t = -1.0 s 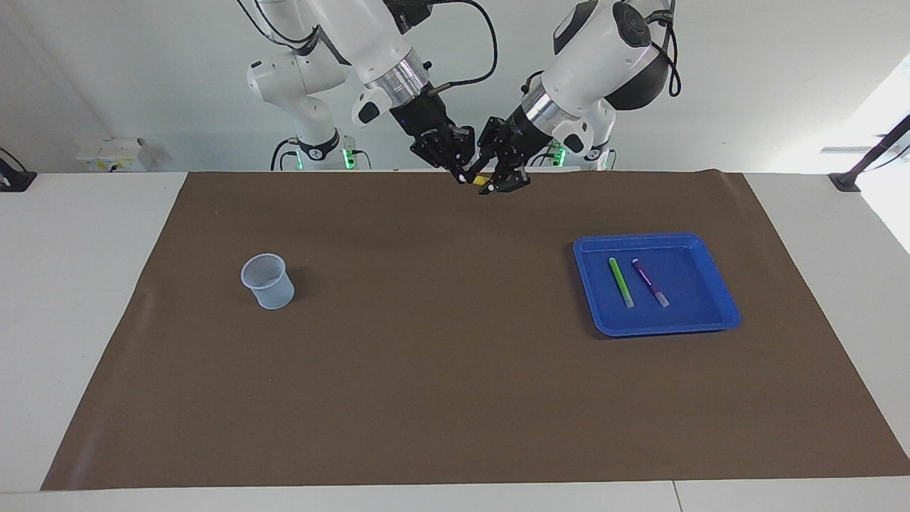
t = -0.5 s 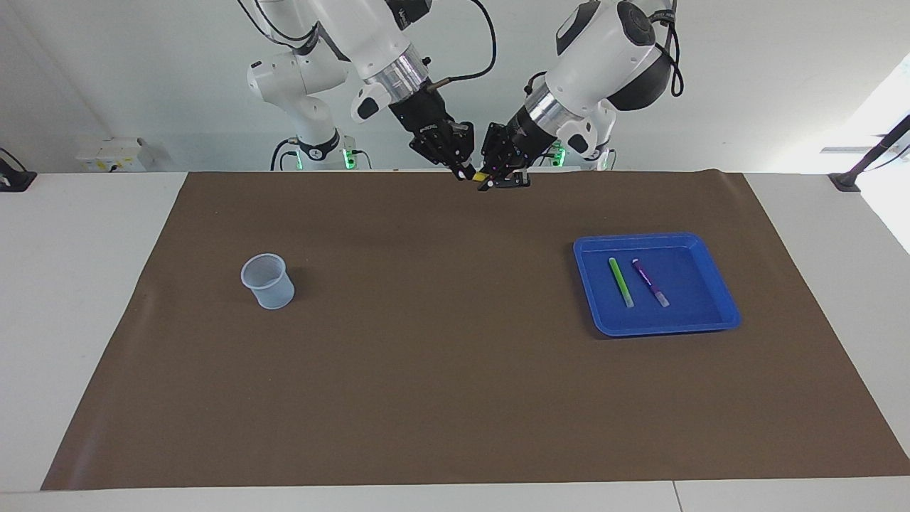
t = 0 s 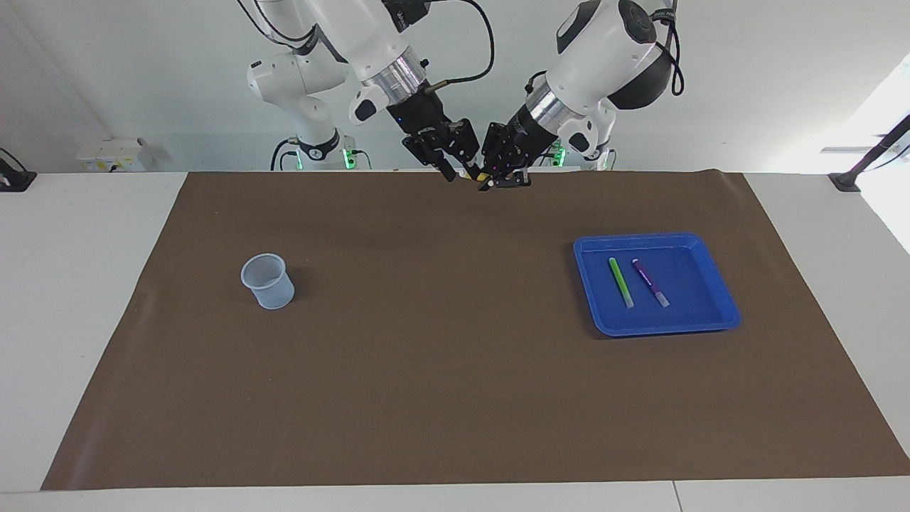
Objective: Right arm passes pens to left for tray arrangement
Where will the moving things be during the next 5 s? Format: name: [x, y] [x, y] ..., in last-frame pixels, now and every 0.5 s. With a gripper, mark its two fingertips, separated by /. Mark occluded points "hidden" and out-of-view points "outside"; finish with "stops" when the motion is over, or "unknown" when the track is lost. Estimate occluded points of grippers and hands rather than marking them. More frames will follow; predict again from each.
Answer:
yellow pen: [482, 176] [512, 191] [564, 207] [626, 219] [664, 234] [675, 256] [668, 271] stops
robot's left gripper: [482, 190]/[478, 182] [500, 199]/[496, 192] [556, 223]/[555, 216] [622, 227]/[625, 223] [664, 235]/[670, 233] [675, 262]/[681, 260] [666, 275]/[672, 274] [656, 275]/[685, 270] [659, 273]/[693, 268] [663, 265]/[702, 261] [659, 249]/[700, 245]
robot's right gripper: [455, 179]/[477, 176] [393, 190]/[430, 190] [295, 206]/[337, 209] [239, 211]/[286, 214] [214, 215]/[261, 215] [202, 214]/[250, 214] [190, 213]/[237, 214] [176, 204]/[224, 207] stops

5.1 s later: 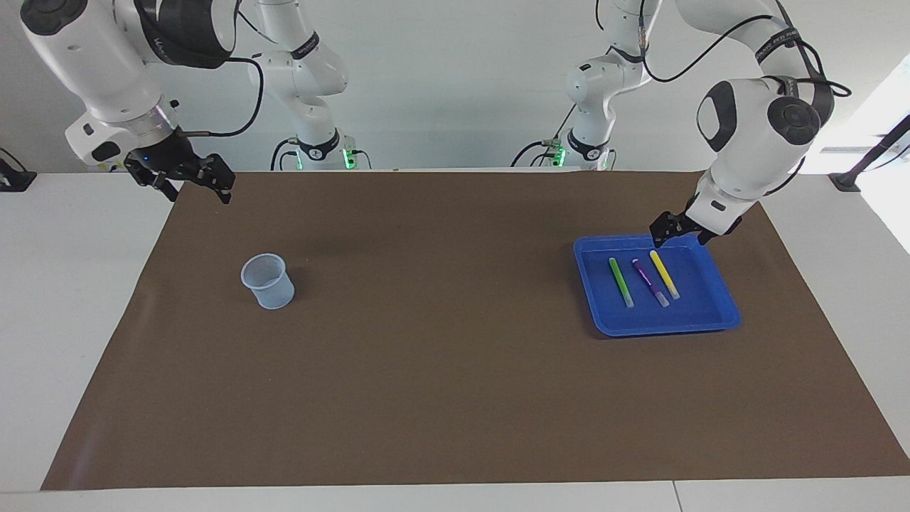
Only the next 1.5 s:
robot's left gripper: [660, 244]/[701, 241] [650, 195]/[695, 193] [648, 178]/[695, 178] [648, 178]/[695, 178]

